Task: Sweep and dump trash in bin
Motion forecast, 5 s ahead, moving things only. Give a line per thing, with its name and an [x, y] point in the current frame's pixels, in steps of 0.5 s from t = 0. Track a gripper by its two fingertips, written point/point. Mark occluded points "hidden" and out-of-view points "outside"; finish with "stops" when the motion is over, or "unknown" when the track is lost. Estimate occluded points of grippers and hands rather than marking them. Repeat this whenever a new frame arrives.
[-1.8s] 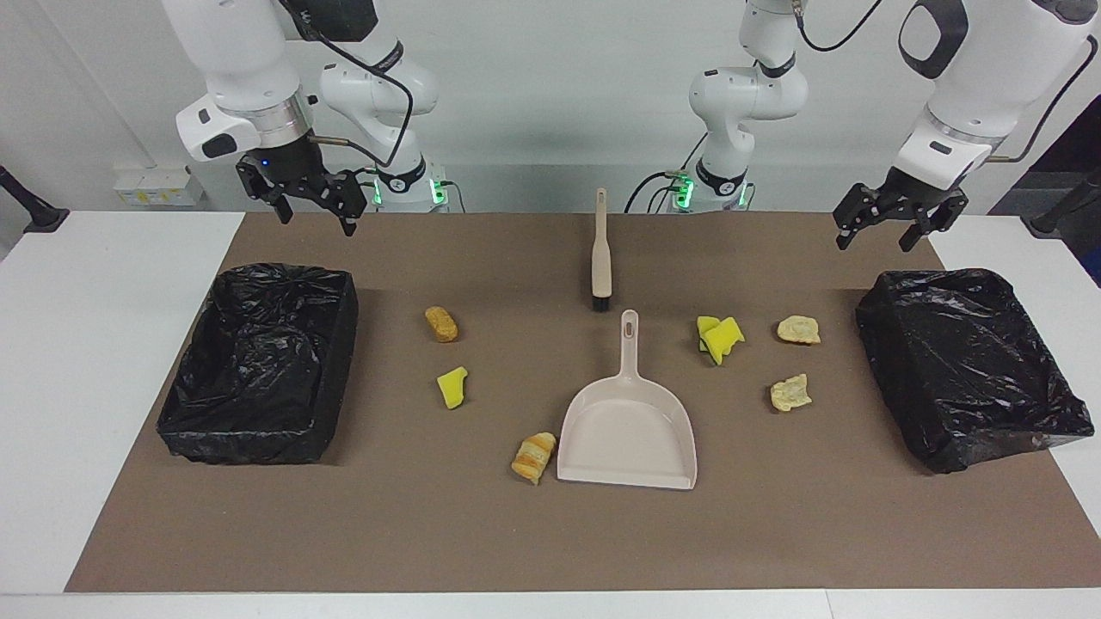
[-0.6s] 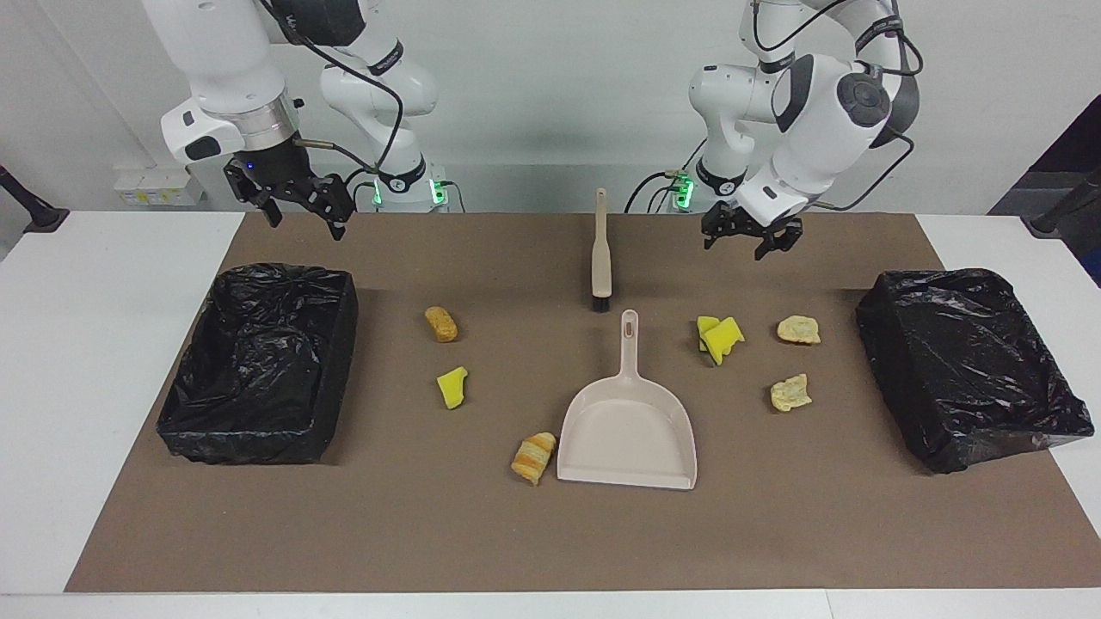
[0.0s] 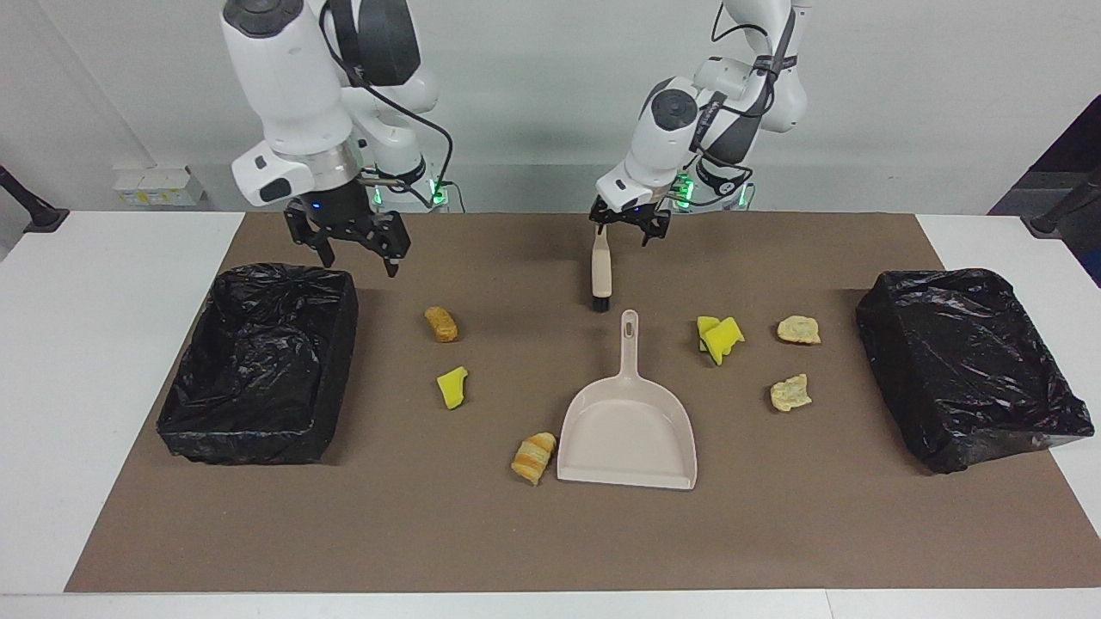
beige dustpan: [628, 423] [628, 423] [628, 423] [628, 423] [628, 423] [628, 423] [636, 419] [636, 397] [617, 372] [606, 351] [612, 354]
beige hand brush: [600, 256] [600, 256] hidden hidden [600, 256] hidden [667, 232] [743, 265] [825, 295] [825, 316] [779, 324]
pale bread piece: [798, 328] [798, 328] [798, 328] [798, 328] [798, 328] [798, 328] [798, 328] [798, 328] [798, 328] [791, 330] [749, 335]
robot's left gripper: [599, 233]/[640, 243] [577, 214]/[614, 223] [582, 214]/[612, 221] [593, 222]/[605, 224] [601, 225]/[612, 227] [616, 213]/[628, 215] [648, 191]/[660, 191] [714, 223]/[725, 220] [799, 252]/[811, 249] [805, 275]/[817, 273] [751, 283]/[763, 282]
robot's right gripper: [333, 264]/[391, 273] [484, 321]/[537, 327] [573, 328]/[623, 332] [602, 333]/[642, 335] [606, 341]/[643, 342] [616, 344]/[631, 344] [615, 335]/[632, 335] [575, 318]/[589, 312] [540, 329]/[548, 318] [527, 332]/[529, 318] [536, 343]/[537, 330]

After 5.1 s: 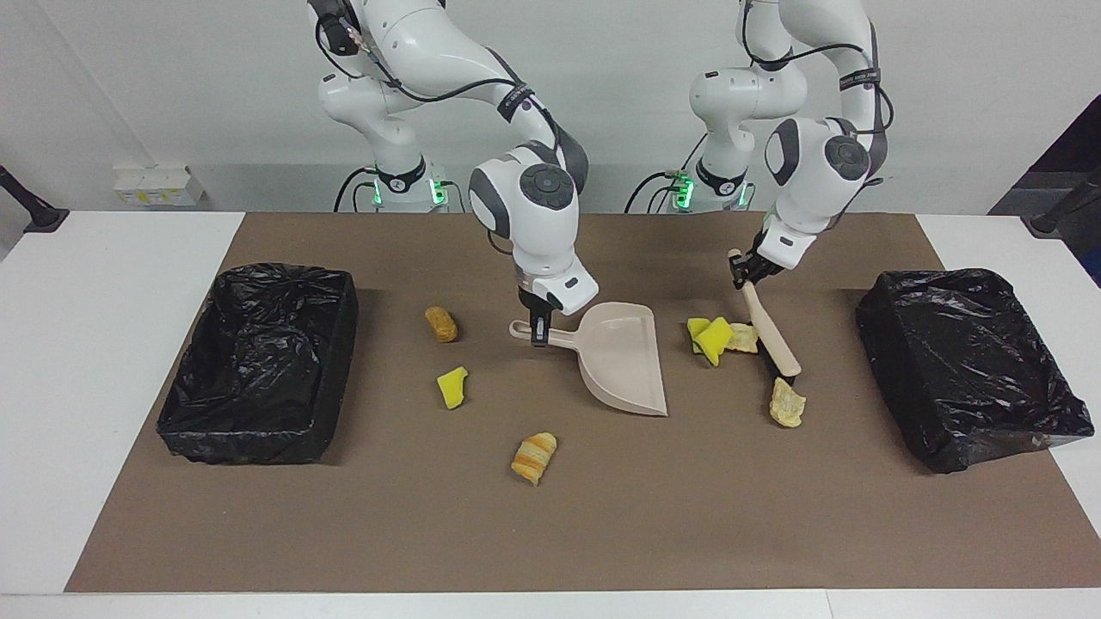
beige dustpan: [614, 356] [624, 356] [633, 365] [641, 378] [653, 397] [654, 382] [652, 386] [633, 394] [541, 372] [386, 356] [261, 341]
beige hand brush: [767, 325] [704, 335] [711, 343] [764, 354] [812, 373] [718, 367] [692, 363] [746, 368] [716, 331] [669, 293] [637, 276]
large yellow sponge piece: [710, 337] [641, 332] [629, 343] [626, 356] [640, 373] [638, 360] [635, 361] [614, 372] [522, 350] [371, 332] [248, 317]
pale bread piece: [738, 337] [671, 346] [666, 353] [666, 366] [681, 386] [678, 374] [653, 376] [642, 387] [555, 364] [406, 346] [282, 331]
croissant piece: [786, 404] [781, 407] [781, 407] [781, 407] [781, 407] [698, 406] [651, 406] [638, 419] [549, 402] [394, 387] [265, 370]
robot's left gripper: [740, 287]/[751, 285] [675, 296]/[686, 295] [632, 294]/[643, 294] [723, 306]/[735, 303] [782, 326]/[793, 324] [702, 322]/[714, 322] [665, 318]/[677, 319] [735, 321]/[748, 321] [705, 284]/[718, 283] [645, 244]/[657, 243] [614, 238]/[625, 238]
robot's right gripper: [538, 345]/[539, 332] [547, 347]/[547, 334] [550, 349]/[550, 336] [558, 363]/[560, 349] [571, 380]/[573, 366] [575, 369]/[576, 355] [573, 371]/[573, 357] [563, 392]/[564, 378] [467, 376]/[468, 360] [278, 351]/[284, 334] [133, 318]/[143, 302]

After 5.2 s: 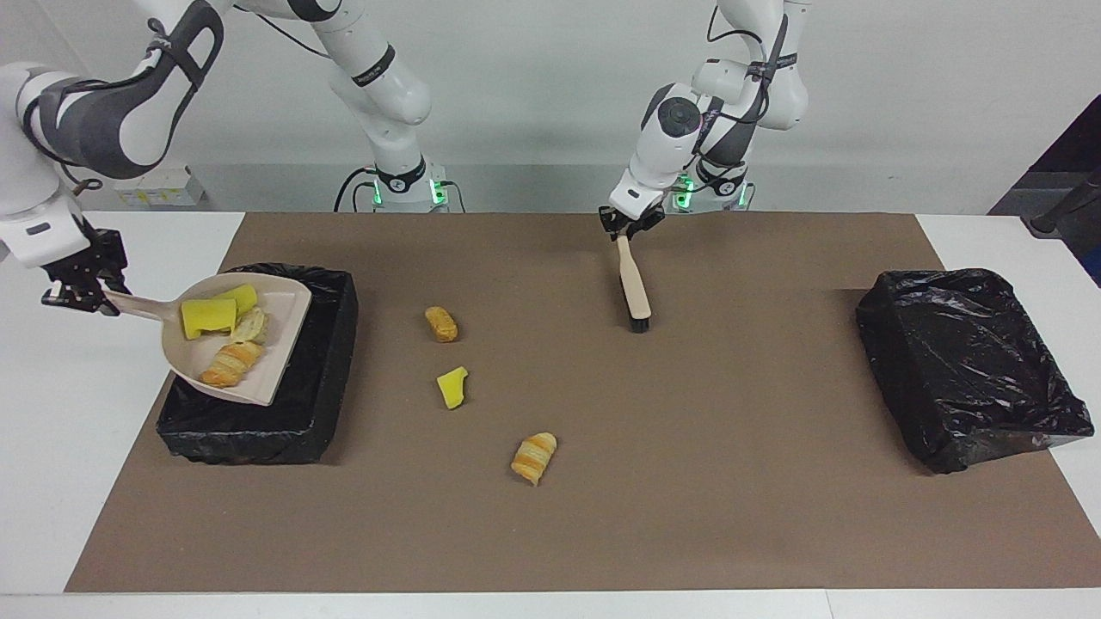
beige dustpan: [229, 335] [223, 339] [240, 339] [212, 303] [265, 320] [376, 360] [490, 407] [593, 441] [645, 437] stops
large yellow sponge piece: [215, 311] [233, 322] [283, 338] [294, 336] hidden [294, 335] stops
pale bread piece: [248, 325] [265, 338] [312, 347] [320, 350] hidden hidden hidden [320, 351] stops
croissant piece: [231, 363] [242, 376] [287, 387] stops
robot's left gripper: [613, 239]/[625, 239] [631, 254]/[669, 252] [715, 287]/[760, 285] [797, 273]/[849, 272] [820, 247]/[875, 246] [823, 248]/[878, 247] [822, 248]/[877, 247] [829, 251]/[885, 250] [832, 258]/[891, 264] [828, 258]/[887, 264] [813, 268]/[872, 275]
robot's right gripper: [115, 313]/[125, 298] [112, 312]/[123, 296] [152, 306]/[159, 289] [110, 251]/[119, 234] [146, 254]/[156, 239] [295, 280]/[310, 269] [441, 322]/[459, 318] [580, 352]/[597, 351] [625, 350]/[641, 350] [626, 347]/[645, 347] [554, 340]/[610, 345]

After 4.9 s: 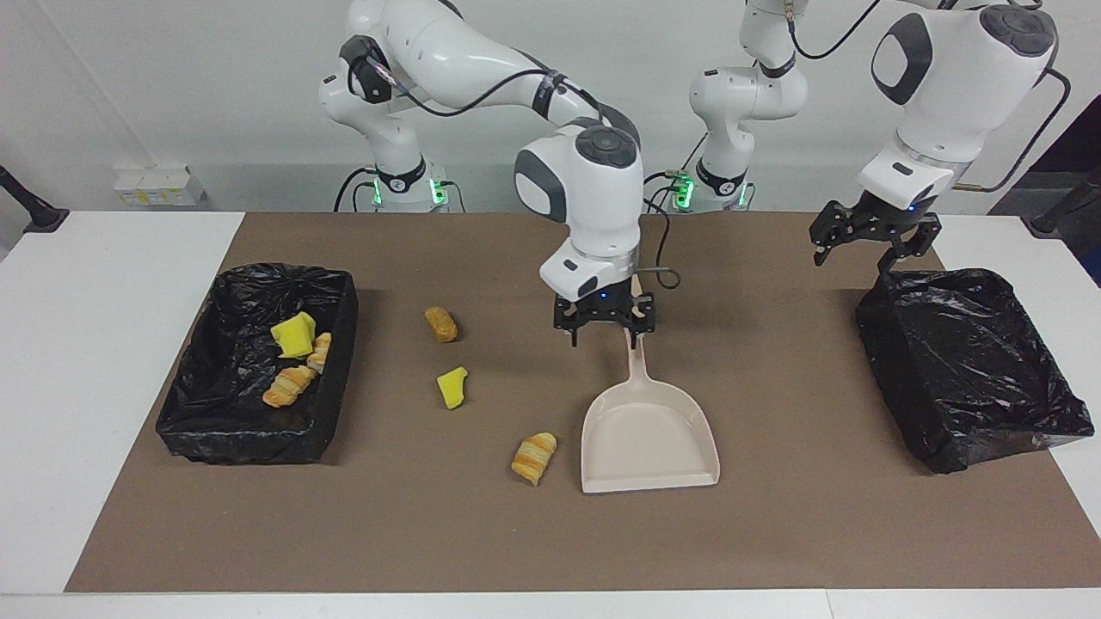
beige dustpan: [649, 432] [649, 432] [649, 432] [649, 432] [651, 437] [695, 458] [732, 466] [736, 416] [714, 399] [709, 398] [683, 391]
beige hand brush: [630, 275] [630, 275] [630, 275] [630, 275] [630, 275] [630, 275] [630, 275] [630, 275] [629, 275] [607, 284] [489, 338]
robot's left gripper: [822, 262]/[881, 268] [724, 311]/[779, 318] [624, 347]/[673, 349] [616, 349]/[662, 351] [626, 353]/[642, 354] [673, 371]/[690, 375] [770, 382]/[787, 391] [810, 363]/[821, 376] [790, 359]/[798, 373] [789, 358]/[797, 373] [763, 355]/[770, 371]
robot's right gripper: [581, 345]/[630, 347] [442, 312]/[500, 322] [326, 261]/[388, 269] [330, 245]/[392, 251] [346, 243]/[407, 247] [469, 221]/[521, 221] [571, 221]/[614, 219] [599, 234]/[634, 232] [617, 237]/[628, 236] [600, 243]/[613, 243] [501, 282]/[514, 285]

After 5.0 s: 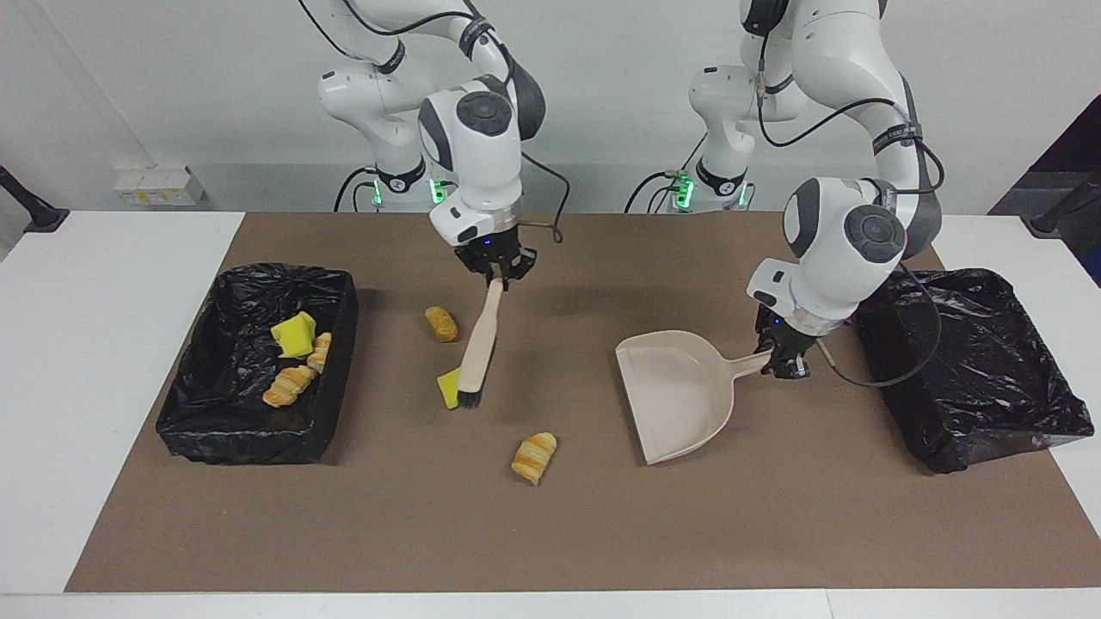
beige dustpan: [681, 390] [656, 399] [654, 412] [649, 428] [642, 438] [642, 435] [618, 415] [589, 389] stops
beige hand brush: [480, 342] [417, 395] [470, 434] [569, 401] [598, 377] [519, 337] [426, 318] [418, 317] [460, 347] [539, 363] [530, 323]
striped croissant piece: [533, 457] [533, 457] [533, 457] [587, 425] [617, 416] [613, 413] [590, 394] [560, 371] [553, 360] [563, 358] [569, 358]
small yellow sponge piece: [452, 387] [452, 387] [452, 387] [452, 387] [452, 387] [452, 387] [452, 387] [463, 390] [492, 400] [596, 381] [607, 382]
robot's left gripper: [760, 356]/[767, 371] [734, 360]/[741, 375] [733, 376]/[740, 392] [725, 387]/[733, 403] [722, 404]/[729, 420] [726, 409]/[732, 425] [696, 391]/[701, 407] [665, 359]/[670, 373] [655, 342]/[661, 356] stops
robot's right gripper: [491, 286]/[505, 288] [416, 333]/[430, 334] [449, 375]/[462, 373] [545, 345]/[558, 343] [573, 323]/[586, 320] [512, 274]/[526, 274] [413, 263]/[426, 264] [402, 258]/[415, 257] [445, 296]/[457, 294] [527, 316]/[540, 315] [528, 274]/[541, 273]

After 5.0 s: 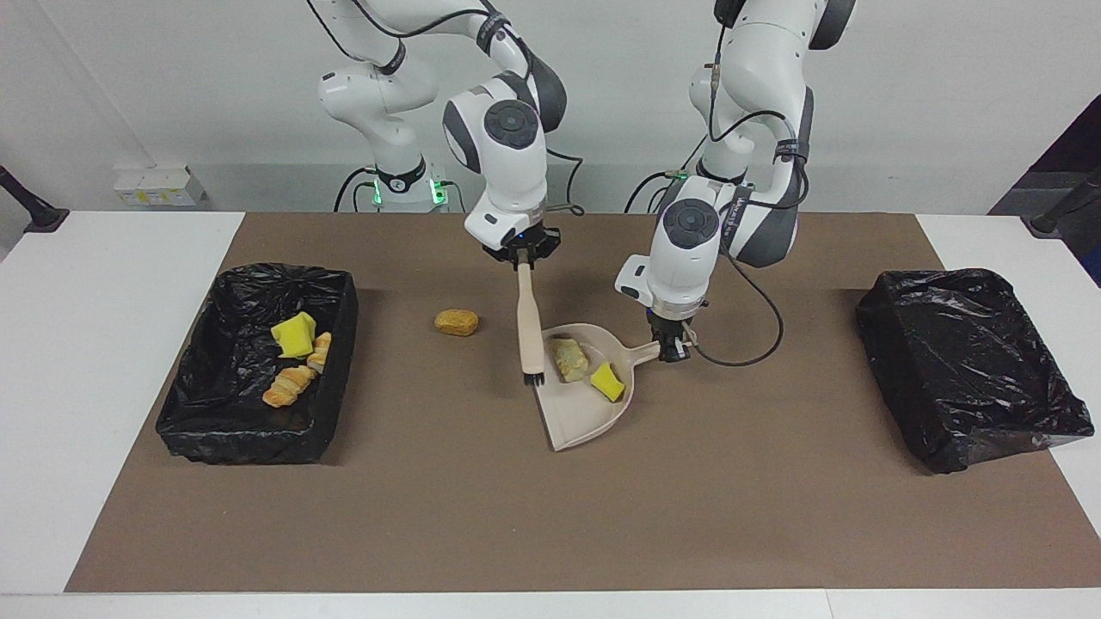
beige dustpan: [588, 382] [571, 360] [545, 333] [545, 331] [556, 344] [603, 362] [670, 364] [771, 354] [885, 337] [976, 326] [1013, 325]
beige hand brush: [528, 320] [450, 307] [423, 311] [472, 320] [517, 318] [509, 304] [541, 292] [602, 278] [619, 276] stops
striped croissant piece: [569, 358] [570, 331] [539, 309] [537, 310] [553, 324] [595, 338] [662, 340] [762, 330] [871, 314] [947, 309] [970, 315]
small yellow sponge piece: [607, 382] [595, 361] [567, 333] [566, 330] [578, 341] [623, 360] [691, 366] [794, 358] [908, 340] [994, 326] [1025, 325]
brown nugget: [456, 322] [453, 321] [456, 322] [503, 336] [570, 369] [617, 391] [685, 398] [791, 390] [906, 371] [978, 363] [994, 366]
robot's left gripper: [659, 345]/[665, 358] [641, 322]/[646, 336] [617, 297]/[623, 310] [613, 295]/[619, 307] [621, 313]/[627, 325] [676, 336]/[681, 350] [751, 342]/[756, 357] [863, 336]/[870, 351] [986, 312]/[994, 327] [1090, 285]/[1099, 301] outside
robot's right gripper: [521, 270]/[533, 269] [445, 255]/[457, 256] [421, 259]/[433, 260] [473, 272]/[485, 271] [511, 273]/[524, 271] [499, 255]/[512, 254] [534, 240]/[546, 240] [599, 233]/[610, 233] [608, 235]/[619, 235] [598, 236]/[630, 237] [556, 232]/[603, 237]

